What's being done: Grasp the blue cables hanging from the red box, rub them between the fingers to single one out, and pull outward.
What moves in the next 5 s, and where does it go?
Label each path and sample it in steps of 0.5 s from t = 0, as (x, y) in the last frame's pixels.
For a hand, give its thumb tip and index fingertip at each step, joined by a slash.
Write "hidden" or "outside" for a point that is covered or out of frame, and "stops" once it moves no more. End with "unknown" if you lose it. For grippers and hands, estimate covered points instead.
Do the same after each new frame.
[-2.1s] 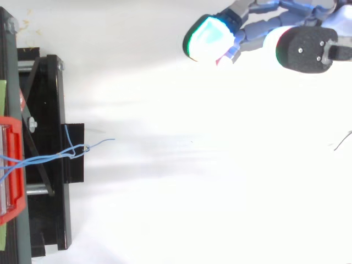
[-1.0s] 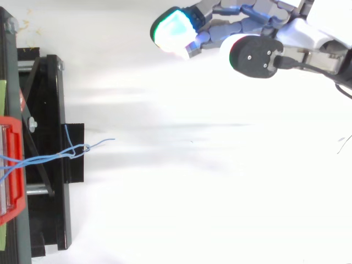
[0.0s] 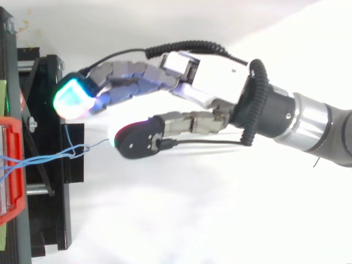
blue cables: (51, 156) (49, 162) (48, 165) (49, 174) (54, 195) (58, 198) (61, 197) (64, 198) (66, 197) (67, 195) (70, 186)
five-fingered robot hand: (111, 137)/(65, 113) (98, 190)/(51, 157) (102, 195)/(59, 171) (97, 216)/(55, 192) (93, 248)/(55, 225) (97, 238)/(68, 220) (94, 231)/(75, 217) (80, 237)/(69, 224) (67, 235)/(56, 226) (66, 227)/(58, 226) (74, 221)/(64, 214)

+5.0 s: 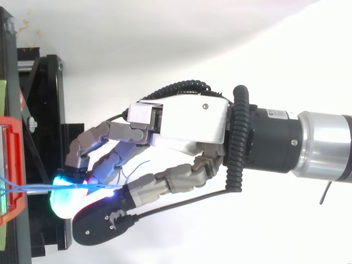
blue cables: (70, 186) (67, 172) (62, 174) (59, 175) (57, 176) (55, 177) (55, 181) (55, 185) (53, 182) (53, 181) (54, 184)
five-fingered robot hand: (74, 221)/(64, 214) (73, 178)/(64, 171) (68, 170)/(56, 161) (69, 172)/(51, 160) (71, 175)/(46, 158) (73, 178)/(42, 157) (72, 184)/(47, 166) (71, 190)/(51, 174) (69, 187)/(43, 172) (67, 184)/(37, 170) (67, 187)/(37, 173)

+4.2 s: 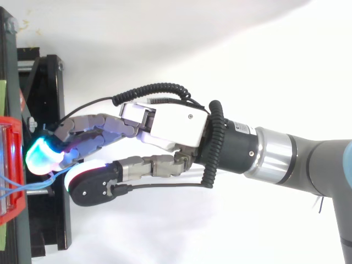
blue cables: (52, 179) (54, 182) (55, 186) (56, 189) (65, 196) (74, 203) (77, 207) (80, 213) (83, 219) (86, 226) (91, 228)
five-fingered robot hand: (68, 183)/(36, 169) (67, 185)/(37, 171) (67, 188)/(38, 174) (66, 191)/(39, 177) (70, 220)/(47, 194) (75, 249)/(55, 211) (71, 238)/(63, 214) (74, 237)/(69, 220) (78, 241)/(73, 228) (83, 244)/(78, 235) (87, 250)/(80, 240)

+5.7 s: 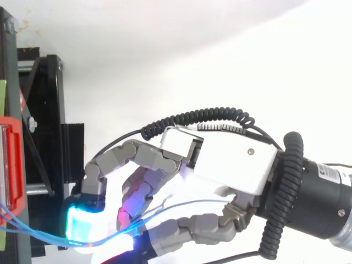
blue cables: (99, 232) (91, 234) (89, 232) (88, 233) (92, 235) (88, 236) (87, 236) (90, 239) (98, 244) (101, 242) (101, 244)
five-fingered robot hand: (93, 259)/(83, 247) (91, 261)/(83, 248) (85, 255)/(84, 246) (86, 256)/(85, 246) (91, 262)/(81, 250) (95, 263)/(83, 252) (85, 259)/(86, 252) (90, 261)/(90, 255) (97, 263)/(96, 257) (98, 261)/(105, 256) (105, 263)/(108, 259)

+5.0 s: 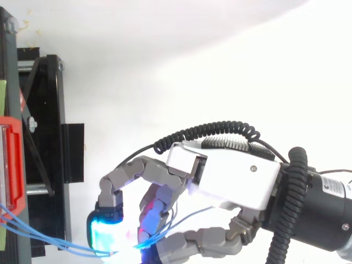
blue cables: (101, 244) (102, 247) (98, 249) (96, 250) (97, 248) (92, 246) (91, 247) (89, 252) (90, 247) (91, 238) (91, 232)
five-fingered robot hand: (105, 263)/(108, 259) (108, 263)/(104, 262) (109, 263)/(98, 263) (106, 263)/(93, 263) (103, 263)/(95, 263) (103, 263)/(100, 263) (107, 263)/(109, 263) (107, 263)/(102, 263) (104, 260)/(103, 255) (104, 252)/(109, 246) (108, 251)/(113, 241)

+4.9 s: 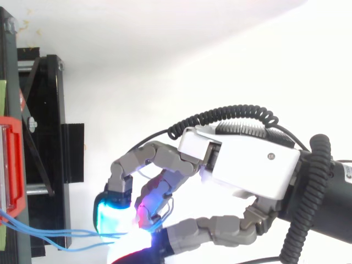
blue cables: (91, 233) (89, 227) (93, 231) (93, 242) (97, 247) (95, 250) (89, 249) (82, 236) (81, 209) (84, 174) (77, 177)
five-fingered robot hand: (110, 255)/(113, 243) (100, 236)/(113, 232) (106, 250)/(114, 239) (110, 260)/(110, 245) (120, 263)/(119, 253) (123, 263)/(123, 258) (125, 263)/(124, 260) (134, 258)/(135, 251) (160, 223)/(163, 213) (196, 160)/(201, 153) (178, 169)/(177, 162)

